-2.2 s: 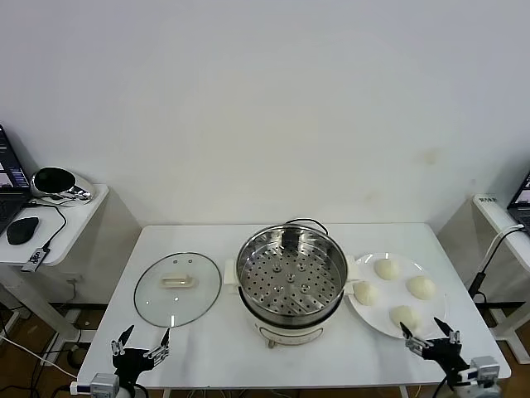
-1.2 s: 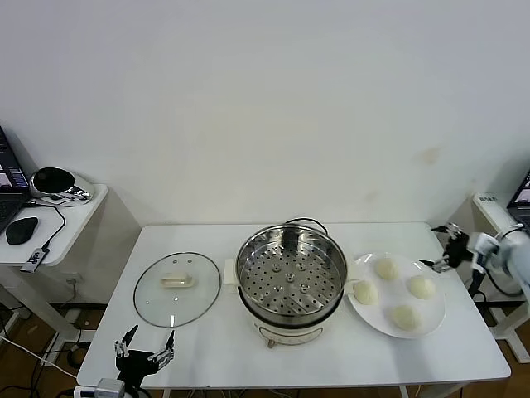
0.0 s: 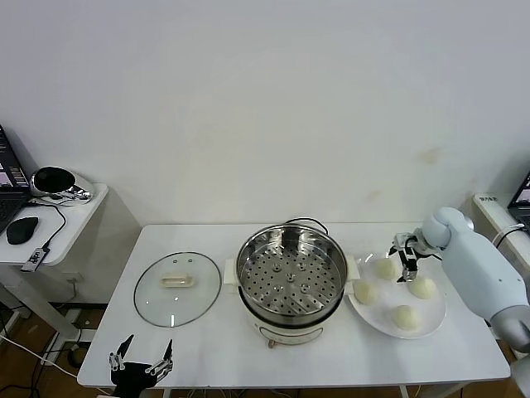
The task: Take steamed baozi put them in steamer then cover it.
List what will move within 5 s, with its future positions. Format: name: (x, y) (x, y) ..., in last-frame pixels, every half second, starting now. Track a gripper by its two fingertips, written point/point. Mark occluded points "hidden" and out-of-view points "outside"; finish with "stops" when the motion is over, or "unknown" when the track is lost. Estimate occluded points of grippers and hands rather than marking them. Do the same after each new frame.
white baozi: (387, 269) (387, 268) (387, 266) (386, 249) (365, 222) (316, 211) (291, 226) (283, 237) (281, 246) stops
robot's left gripper: (135, 332)/(173, 337) (140, 337)/(177, 341) (142, 337)/(179, 342) (147, 333)/(183, 338) (148, 326)/(184, 331) stops
robot's right gripper: (388, 254)/(394, 279) (387, 255)/(392, 280) (386, 256)/(389, 273) (390, 237)/(392, 255) (350, 200)/(355, 218) (305, 212)/(313, 220) (283, 227)/(294, 232) (276, 238)/(287, 241) (274, 249)/(287, 252) (267, 241)/(295, 249) (299, 218)/(326, 239)

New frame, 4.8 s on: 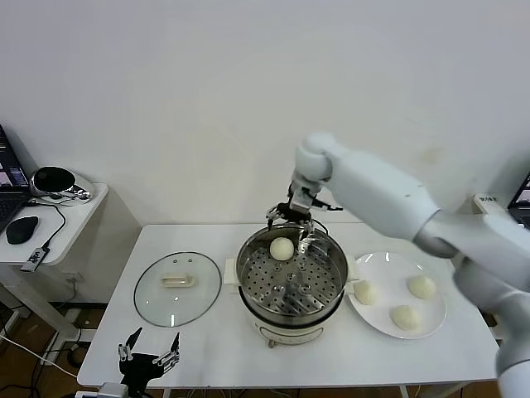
white baozi: (365, 293) (365, 293) (365, 293) (365, 293) (365, 293) (365, 293) (365, 291) (367, 283) (366, 254) (320, 232) (272, 248)
robot's left gripper: (144, 325)/(180, 330) (146, 324)/(182, 331) (148, 328)/(184, 335) (148, 332)/(183, 339) (147, 335)/(183, 341) (149, 337)/(184, 343) (149, 337)/(184, 343) (153, 336)/(188, 342) (150, 328)/(185, 335) (142, 318)/(178, 325) (140, 314)/(177, 321)
robot's right gripper: (277, 225)/(306, 239) (339, 227)/(358, 256) (369, 255)/(380, 285) (370, 271)/(378, 300) (364, 276)/(370, 304) (361, 278)/(367, 306) (364, 282)/(368, 303) (372, 275)/(375, 293) (364, 238)/(368, 258) (308, 223)/(311, 243) (265, 244)/(267, 264)

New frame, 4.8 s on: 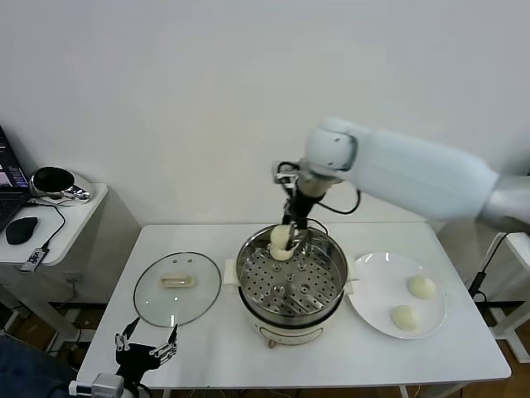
white baozi: (282, 237) (258, 264) (255, 273) stops
white baozi: (405, 318) (405, 318) (405, 318) (405, 318) (405, 318) (405, 318) (405, 318) (405, 318) (405, 318) (406, 315) (402, 283)
robot's left gripper: (141, 315)/(178, 321) (140, 313)/(177, 319) (142, 313)/(179, 319) (144, 314)/(181, 320) (150, 315)/(186, 322) (152, 322)/(188, 328) (153, 324)/(188, 330) (153, 326)/(188, 332) (153, 327)/(188, 333) (155, 327)/(190, 333) (157, 325)/(192, 330)
robot's right gripper: (277, 234)/(280, 254) (256, 259)/(259, 279) (253, 265)/(257, 291) (276, 240)/(283, 269) (361, 235)/(370, 267) (402, 273)/(412, 305) (410, 297)/(421, 327) (403, 304)/(414, 333) (398, 303)/(410, 332) (401, 307)/(409, 327) (403, 286)/(410, 305)

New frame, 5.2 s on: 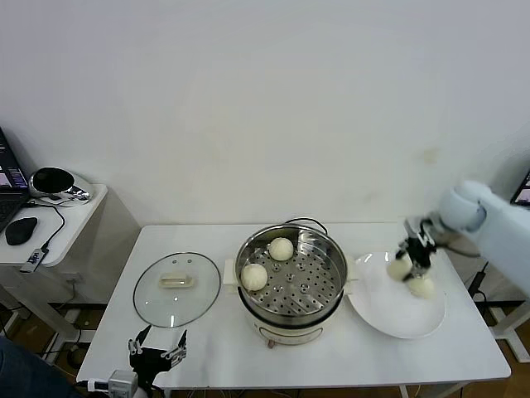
white baozi: (400, 269) (335, 228) (298, 238) (290, 260) (288, 282) (290, 296) stops
robot's left gripper: (153, 323)/(188, 328) (143, 319)/(180, 322) (138, 318)/(176, 321) (139, 317)/(177, 320) (138, 316)/(176, 319) (141, 316)/(179, 318) (144, 316)/(182, 319) (152, 317)/(189, 321) (154, 327)/(190, 331) (153, 332)/(189, 336) (153, 335)/(188, 338)
robot's right gripper: (390, 255)/(397, 274) (319, 220)/(335, 237) (281, 239)/(303, 246) (278, 266)/(300, 266) (275, 289)/(297, 286) (279, 303)/(302, 299) (278, 274)/(312, 279) (345, 225)/(362, 256) (405, 242)/(411, 273) (417, 263)/(425, 291) (416, 269)/(425, 296)

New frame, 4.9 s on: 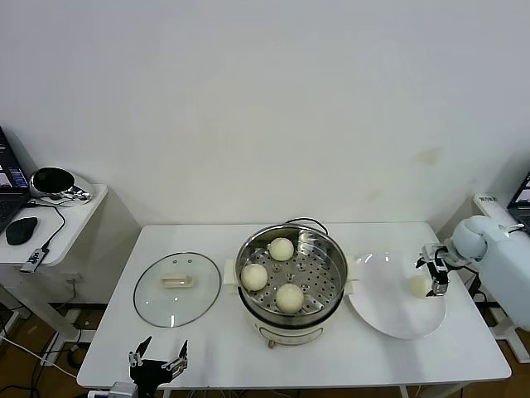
white baozi: (422, 287) (422, 287) (421, 285) (424, 280) (402, 255) (344, 235) (314, 253) (312, 261) (315, 266) stops
robot's left gripper: (153, 334)/(189, 338) (153, 334)/(188, 338) (153, 333)/(188, 337) (156, 330)/(191, 333) (150, 317)/(186, 321) (146, 309)/(183, 313) (145, 305)/(182, 309) (148, 306)/(184, 309) (146, 306)/(182, 309) (147, 302)/(183, 305) (157, 296)/(193, 299)
robot's right gripper: (417, 268)/(425, 295) (415, 273)/(424, 299) (415, 274)/(422, 295) (419, 273)/(425, 290) (400, 241)/(405, 260) (338, 227)/(344, 247) (309, 245)/(315, 264) (307, 254)/(313, 272) (308, 254)/(316, 278) (311, 230)/(317, 259) (347, 183)/(336, 215)

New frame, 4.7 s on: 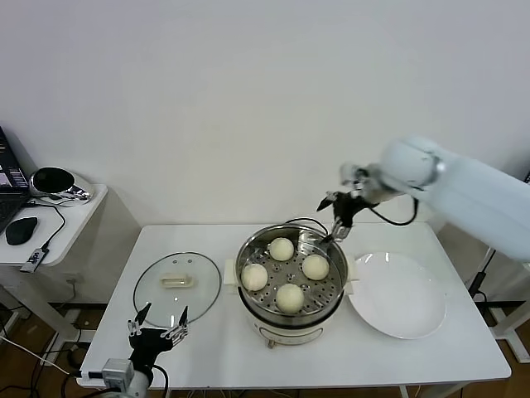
robot's left gripper: (151, 301)/(187, 304) (159, 294)/(196, 297) (150, 289)/(188, 293) (144, 276)/(178, 290) (161, 268)/(174, 288) (165, 264)/(172, 285) (165, 261)/(171, 281) (168, 256)/(174, 276) (169, 251)/(176, 270) (168, 248)/(174, 267) (172, 258)/(174, 265)
robot's right gripper: (317, 212)/(319, 244) (361, 176)/(344, 206) (408, 208)/(380, 219) (432, 265)/(402, 264) (436, 289)/(406, 286) (437, 301)/(405, 298) stops

